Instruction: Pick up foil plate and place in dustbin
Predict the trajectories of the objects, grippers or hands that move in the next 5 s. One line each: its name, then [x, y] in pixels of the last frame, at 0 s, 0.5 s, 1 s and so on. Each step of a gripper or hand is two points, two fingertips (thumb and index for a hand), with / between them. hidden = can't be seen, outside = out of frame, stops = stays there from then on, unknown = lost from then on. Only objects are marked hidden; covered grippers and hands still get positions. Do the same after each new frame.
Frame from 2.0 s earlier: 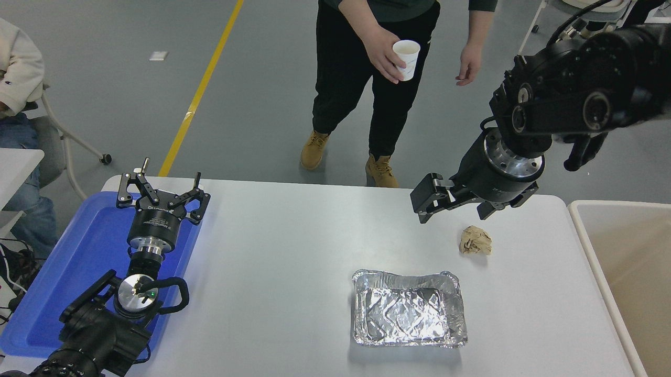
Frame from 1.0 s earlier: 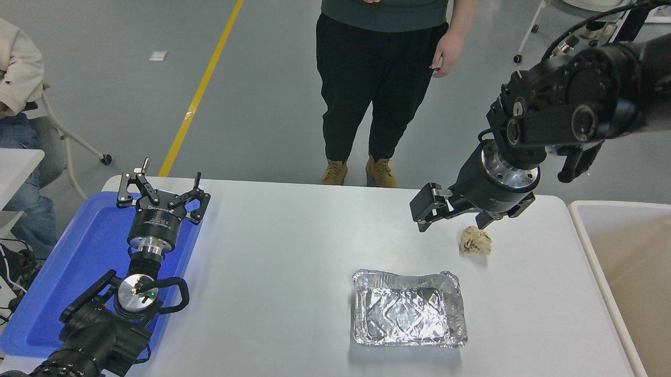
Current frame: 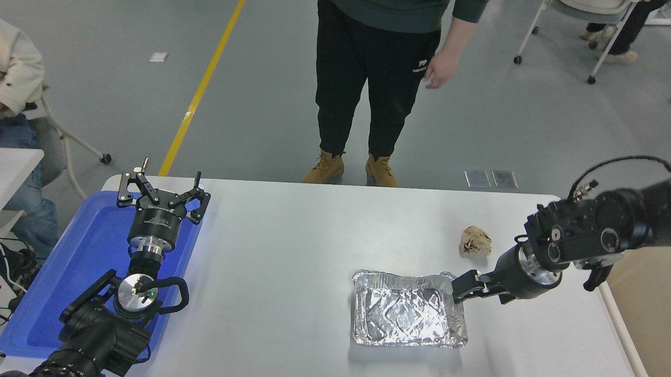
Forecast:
aluminium foil tray: [409, 308] [409, 308] [409, 308] [409, 308] [408, 311] [429, 303] [450, 280] [466, 247] [493, 219] [545, 204] [603, 202]
right hand: [426, 79]/[427, 87] [362, 75]/[364, 85] [330, 62]/[333, 71] [310, 43]/[310, 55] [379, 55]/[383, 63] [402, 74]/[405, 83] [414, 82]/[417, 91] [419, 82]/[422, 91] [421, 80]/[424, 90] [416, 84]/[419, 94] [416, 81]/[418, 91]
robot's right gripper: [458, 301]/[500, 303] [452, 309]/[488, 311] [453, 310]/[482, 312] [452, 310]/[468, 311] [458, 312]/[458, 312] [475, 298]/[475, 298] [510, 272]/[510, 272] [528, 224]/[528, 224] [551, 196]/[551, 196] [611, 183]/[611, 183] outside

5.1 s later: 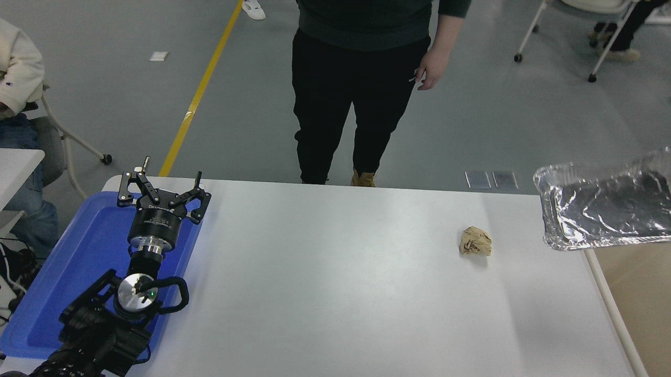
aluminium foil tray: [618, 203] [653, 228] [660, 269] [656, 287] [663, 338] stops
right hand: [416, 80]/[418, 89] [418, 89]/[425, 105] [392, 84]/[395, 101] [440, 69]/[444, 78] [397, 76]/[399, 89] [425, 74]/[429, 84] [423, 69]/[424, 79] [419, 52]/[421, 60] [414, 54]/[415, 62] [412, 64]/[414, 73] [414, 72]/[417, 82]
robot's right gripper: outside outside outside outside outside outside [631, 197]/outside [576, 182]/[615, 199] [504, 168]/[527, 194] [457, 192]/[485, 212] [461, 222]/[496, 229]

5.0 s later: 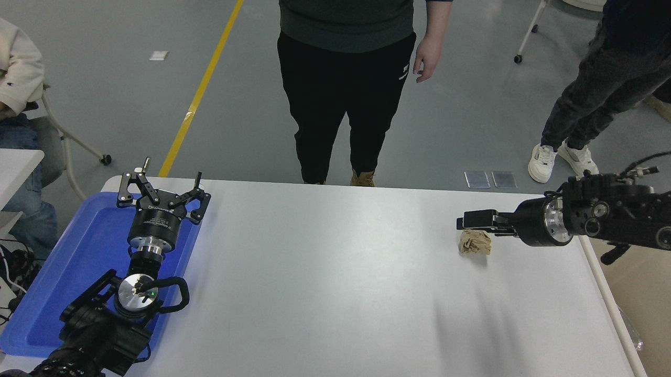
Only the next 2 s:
right hand: [414, 72]/[417, 82] outside outside outside [433, 51]/[431, 58]
robot's right gripper: [461, 221]/[496, 229] [474, 225]/[514, 229] [481, 235]/[524, 236] [474, 244]/[523, 245] [468, 210]/[521, 212]

